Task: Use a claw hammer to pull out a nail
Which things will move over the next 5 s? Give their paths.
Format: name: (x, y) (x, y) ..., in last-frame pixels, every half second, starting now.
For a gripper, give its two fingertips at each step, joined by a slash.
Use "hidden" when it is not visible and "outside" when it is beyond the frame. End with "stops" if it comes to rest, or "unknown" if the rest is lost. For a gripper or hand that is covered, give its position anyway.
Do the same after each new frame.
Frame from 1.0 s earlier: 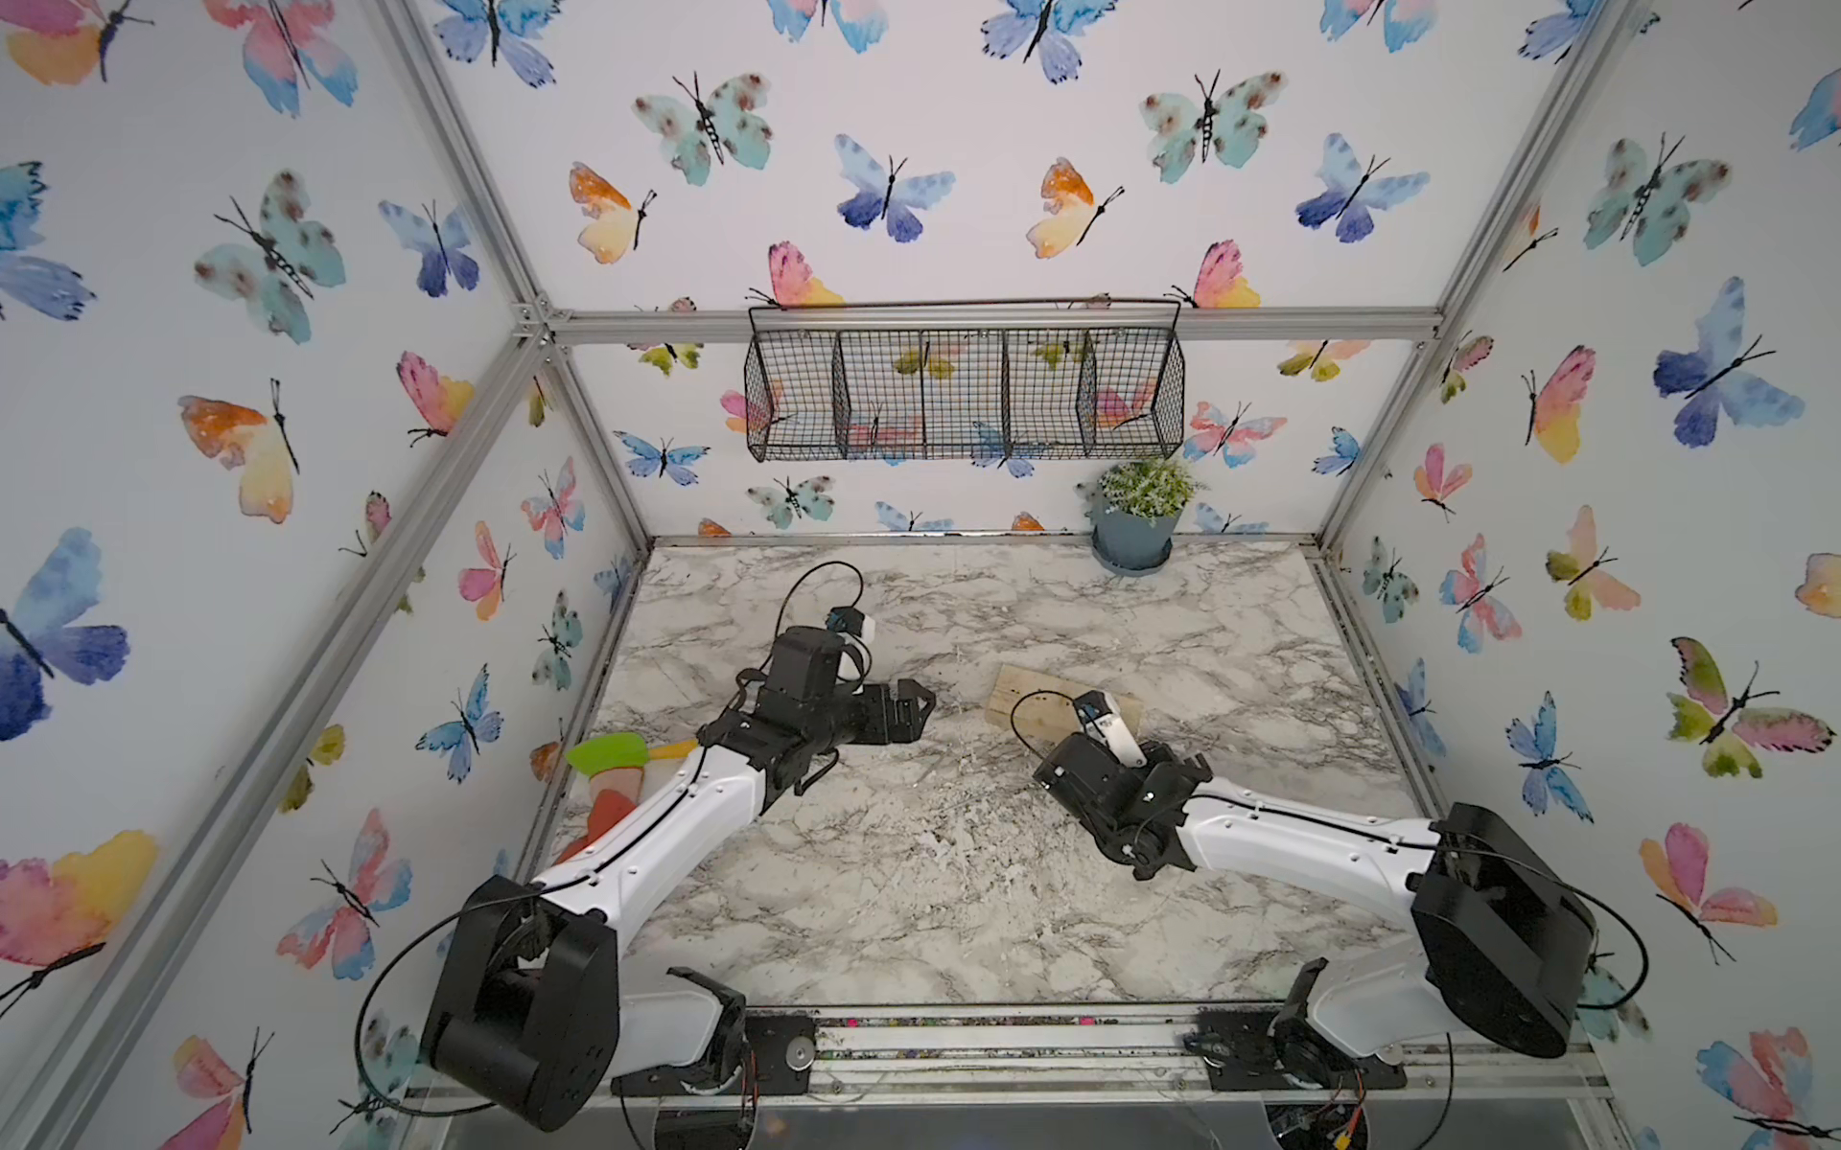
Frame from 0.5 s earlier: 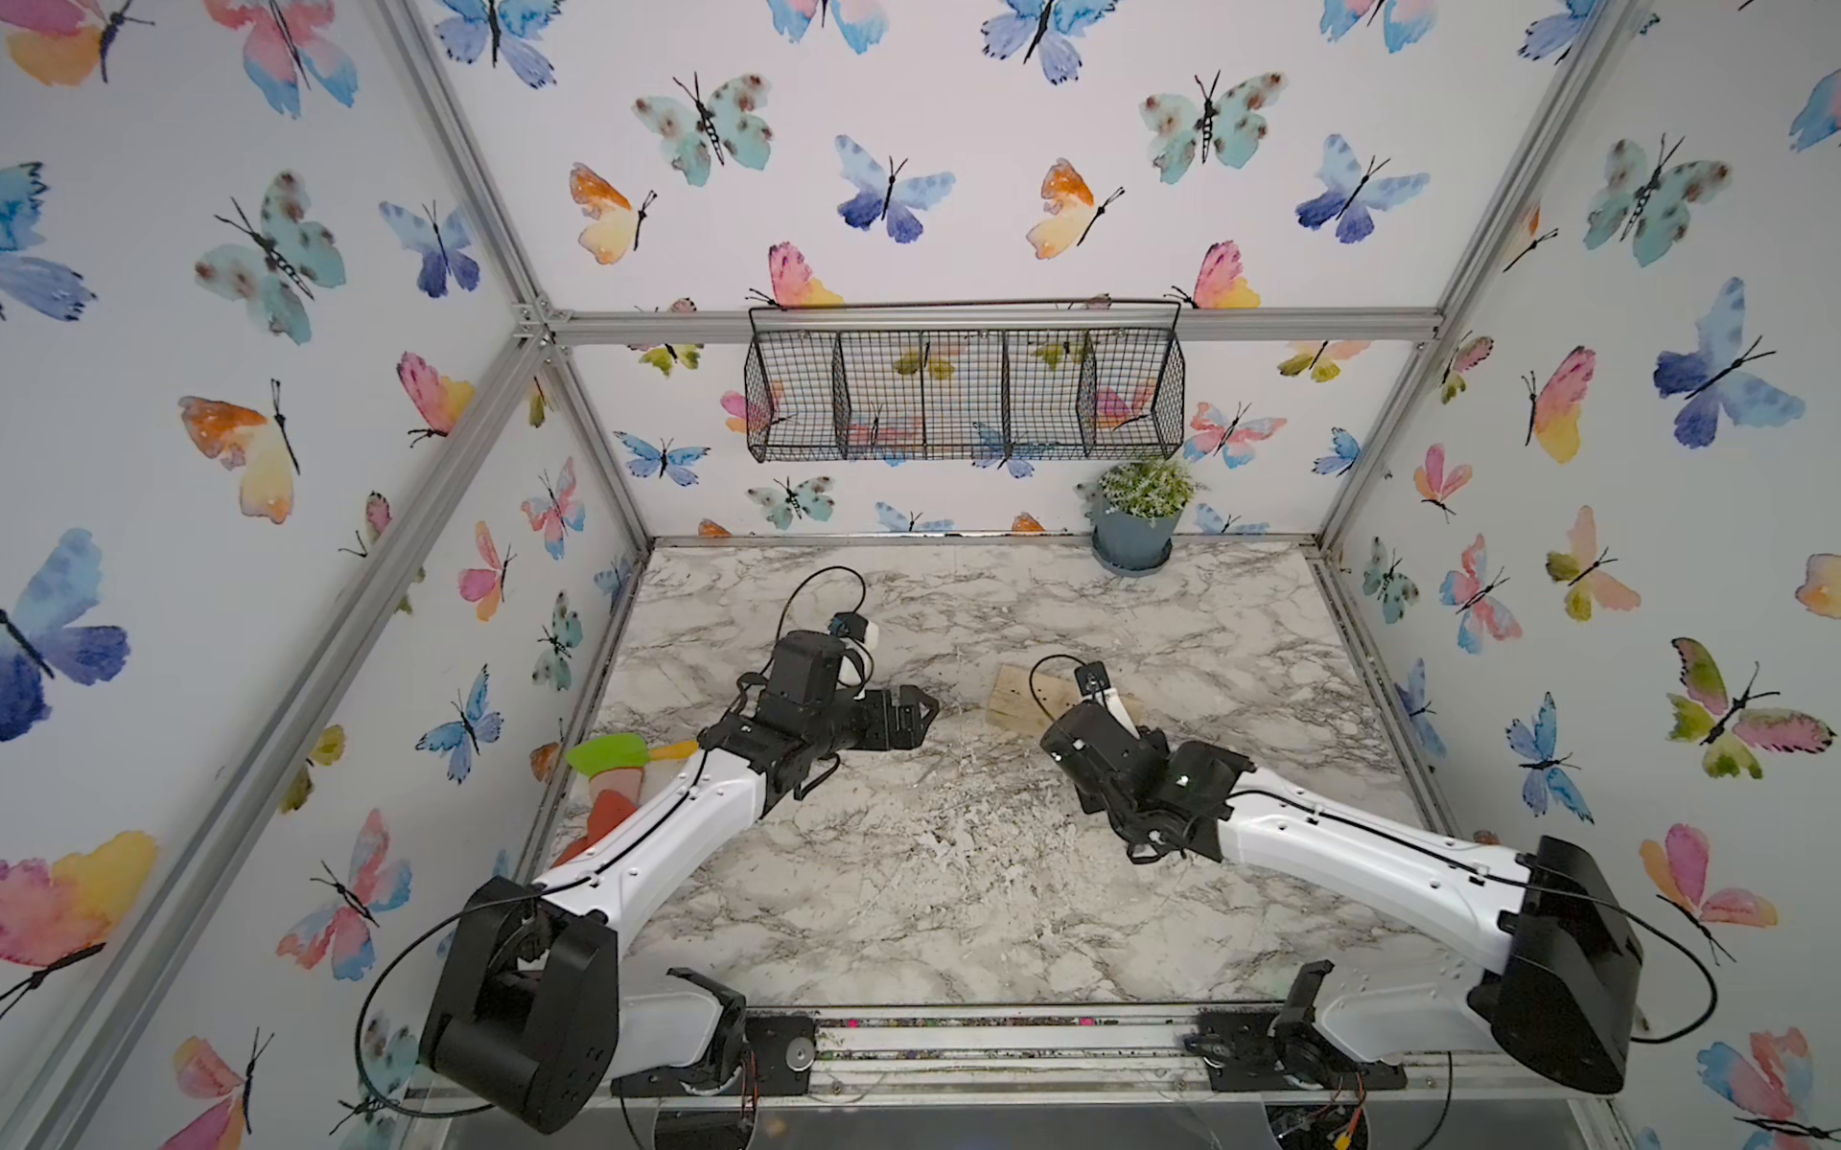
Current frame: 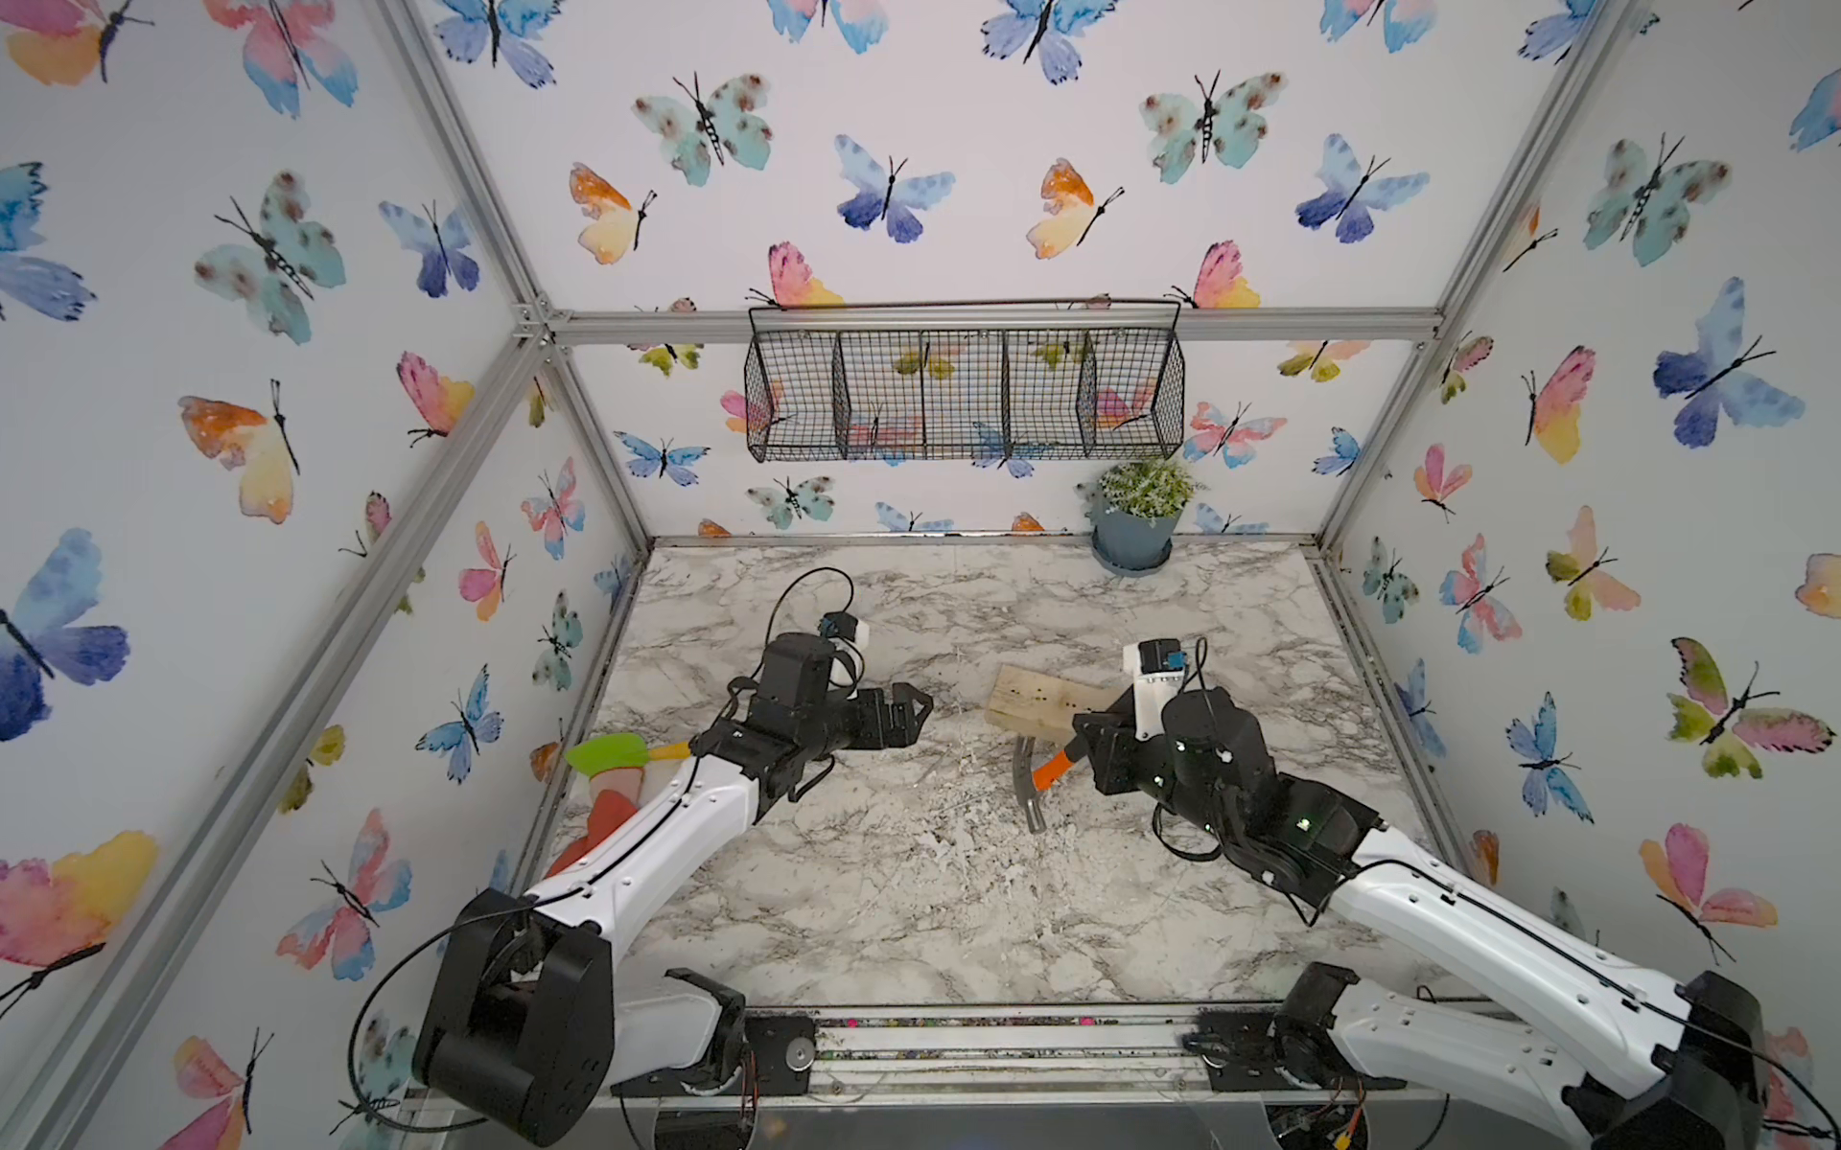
claw hammer with orange and black handle: (1070, 756) (1070, 768) (1081, 797) (1092, 813) stops
robot's left gripper: (866, 704)/(930, 703) (856, 694)/(919, 691) (859, 690)/(921, 687) (864, 695)/(925, 691) (865, 697)/(926, 693) (865, 696)/(926, 692) (790, 674)/(861, 663) (679, 719)/(753, 699) (696, 733)/(771, 720) (684, 721)/(761, 704) (678, 721)/(754, 703)
robot's right gripper: (1078, 716)/(1090, 716) (1092, 731)/(1098, 734) (1112, 761)/(1116, 766) (1121, 770)/(1132, 783) (1134, 788)/(1152, 807) (1183, 759)/(1210, 785) (1199, 642)/(1267, 673) (1242, 689)/(1313, 715) (1222, 689)/(1296, 702) stops

